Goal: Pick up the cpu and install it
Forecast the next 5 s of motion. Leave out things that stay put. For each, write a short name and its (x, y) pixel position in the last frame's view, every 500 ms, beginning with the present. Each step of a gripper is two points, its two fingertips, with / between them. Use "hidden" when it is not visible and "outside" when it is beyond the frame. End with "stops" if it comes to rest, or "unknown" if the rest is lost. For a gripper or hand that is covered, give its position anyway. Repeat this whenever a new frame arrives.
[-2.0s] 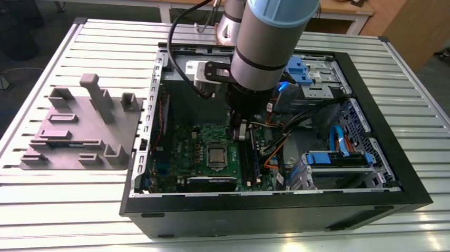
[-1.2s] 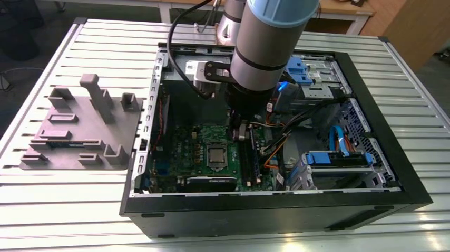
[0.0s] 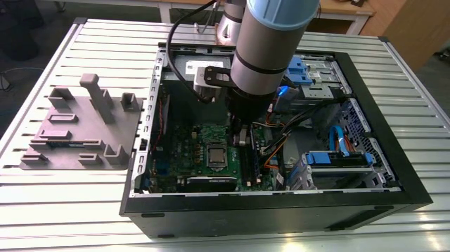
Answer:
gripper: (235, 145)/(235, 145) (235, 148)/(235, 148) (234, 150)/(234, 150) (234, 152)/(234, 152) (234, 154)/(234, 154) (235, 155)/(235, 155) (234, 156)/(234, 156) (234, 157)/(234, 158) stops

